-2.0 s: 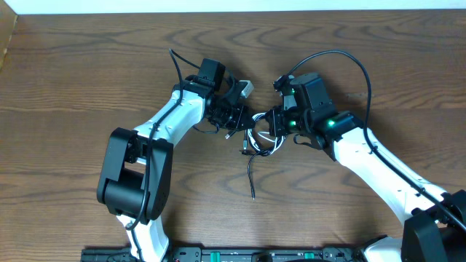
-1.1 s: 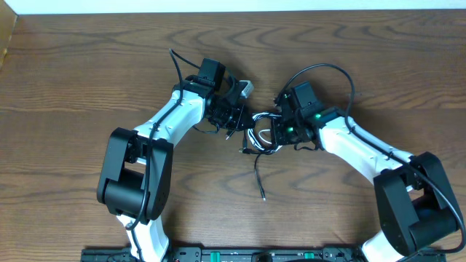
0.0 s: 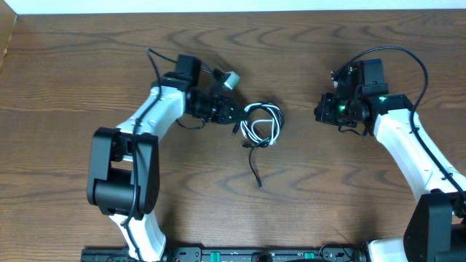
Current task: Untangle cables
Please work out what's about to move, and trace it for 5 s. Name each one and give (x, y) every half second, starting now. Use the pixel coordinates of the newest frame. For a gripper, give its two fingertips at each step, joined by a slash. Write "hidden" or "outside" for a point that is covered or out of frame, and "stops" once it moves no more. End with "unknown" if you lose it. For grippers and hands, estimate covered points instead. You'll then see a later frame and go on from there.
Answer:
white cable: (261, 124) (257, 121) (261, 125) (261, 126) (261, 126) (261, 127) (261, 127) (261, 128) (261, 129) (262, 130) (265, 134)
robot's right gripper: (314, 111)/(314, 111) (287, 116)/(288, 116) (258, 124)/(258, 124) (246, 137)/(246, 137) (252, 136)/(252, 136) (264, 132)/(264, 132) (257, 126)/(257, 126) (257, 134)/(257, 134) (259, 116)/(259, 116) (314, 108)/(317, 109) (293, 121)/(298, 121)

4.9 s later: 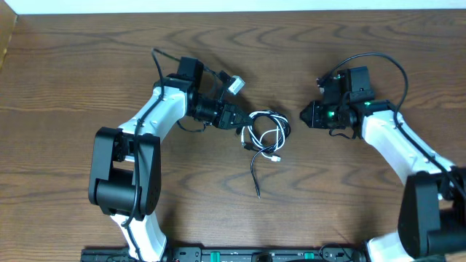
black cable: (264, 138) (266, 140) (261, 142) (256, 143) (250, 142) (248, 139) (248, 136) (249, 137) (250, 140) (251, 139) (255, 133)
white cable: (265, 133) (266, 135) (263, 138) (258, 140) (253, 141) (253, 140) (254, 137) (255, 139) stops
robot's left gripper: (252, 121)/(253, 121) (253, 121)/(254, 121) (253, 121)/(254, 121) (253, 121)/(254, 121) (253, 121)/(254, 121) (253, 121)/(254, 121) (252, 121)/(252, 121) (257, 123)/(258, 123) (238, 116)/(249, 119) (264, 136)/(274, 141) (269, 145)/(279, 150)
robot's right gripper: (299, 116)/(305, 117) (277, 126)/(280, 124) (269, 134)/(273, 133) (272, 144)/(275, 144) (262, 148)/(266, 148) (278, 162)/(286, 162) (281, 145)/(289, 145) (270, 140)/(277, 139) (301, 129)/(310, 131) (327, 125)/(336, 129) (325, 125)/(334, 129)

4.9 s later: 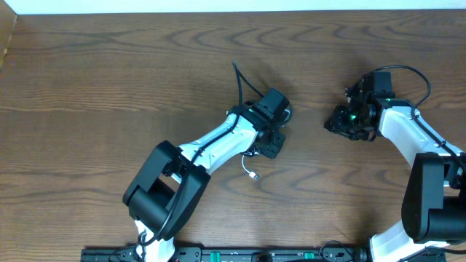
black cable: (255, 133) (255, 133) (256, 133) (257, 122) (257, 111) (262, 113) (266, 116) (262, 117) (251, 117) (240, 118) (264, 145)
white cable: (258, 140) (258, 140) (260, 140) (259, 123) (257, 106) (262, 107) (267, 111) (263, 111) (253, 112) (244, 112) (267, 141)
robot's left gripper: (267, 145)/(277, 150) (271, 146)/(278, 149) (273, 148)/(275, 148) (267, 113)/(268, 114) (255, 93)/(256, 93) (262, 98)/(262, 98) (267, 103)/(268, 103) (267, 103)/(268, 103) (257, 106)/(258, 106) (250, 109)/(251, 109) (262, 127)/(271, 130)
robot's right gripper: (326, 125)/(334, 129) (324, 126)/(333, 129) (324, 126)/(333, 130) (309, 126)/(321, 129) (293, 122)/(294, 117) (291, 111)/(290, 104) (282, 117)/(280, 109) (277, 120)/(275, 111) (274, 116)/(274, 116) (274, 112)/(274, 112) (285, 110)/(286, 109)

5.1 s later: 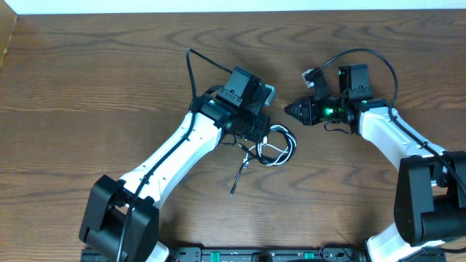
black cable: (269, 151) (269, 151) (269, 151) (269, 151) (269, 151) (262, 146) (261, 146) (261, 146) (263, 145) stops
white cable: (272, 147) (272, 147) (272, 147) (272, 147) (273, 148) (266, 143) (264, 143) (264, 143) (266, 143) stops
robot's left gripper: (261, 127)/(270, 131) (259, 132)/(268, 136) (258, 137)/(267, 140) (272, 145)/(281, 149) (266, 142)/(267, 143) (254, 121)/(255, 121) (252, 125)/(265, 128) (269, 135)/(281, 138) (279, 144)/(291, 149) (285, 145)/(292, 148) (289, 145)/(290, 145)
robot's right gripper: (286, 109)/(287, 109) (294, 111)/(299, 111) (295, 111)/(302, 110) (295, 111)/(302, 110) (295, 111)/(302, 110) (295, 111)/(302, 110) (299, 111)/(302, 111) (326, 109)/(333, 111) stops

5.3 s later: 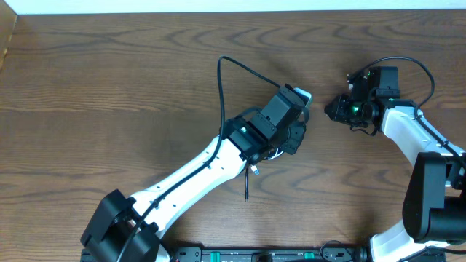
robot's left gripper: (297, 128)/(299, 128) (283, 132)/(299, 141) (278, 141)/(292, 148) (280, 139)/(287, 143) (278, 140)/(287, 145) (267, 137)/(276, 141) (256, 131)/(265, 135) (255, 131)/(264, 135) (257, 135)/(263, 137) stops
robot's right gripper: (326, 109)/(333, 112) (326, 109)/(333, 112) (325, 109)/(333, 112) (325, 109)/(333, 112) (324, 109)/(333, 112) (324, 109)/(333, 112) (324, 109)/(333, 112) (323, 109)/(332, 112) (321, 109)/(332, 112) (301, 112)/(313, 114) (286, 121)/(297, 121)

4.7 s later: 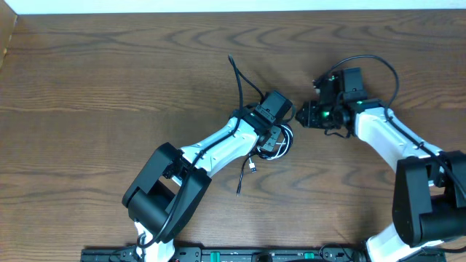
black cable: (266, 146) (266, 145) (265, 144) (264, 145) (255, 141) (253, 139) (242, 129) (234, 121) stops
white cable: (272, 143) (272, 143) (270, 141) (270, 142) (262, 138) (260, 136) (249, 126) (239, 117) (234, 115) stops
robot's left gripper: (259, 132)/(266, 135) (260, 133)/(266, 136) (252, 129)/(261, 132) (258, 133)/(262, 134) (255, 129)/(257, 130) (253, 125)/(254, 125) (243, 118)/(245, 119) (223, 113)/(224, 112) (217, 114)/(218, 113) stops
robot's right gripper: (295, 117)/(305, 118) (286, 123)/(297, 123) (288, 124)/(300, 124) (282, 124)/(296, 124) (278, 127)/(292, 124) (264, 127)/(274, 124) (254, 124)/(260, 120) (237, 132)/(245, 129) (224, 149)/(237, 145) (218, 155)/(228, 151) (224, 142)/(224, 142)

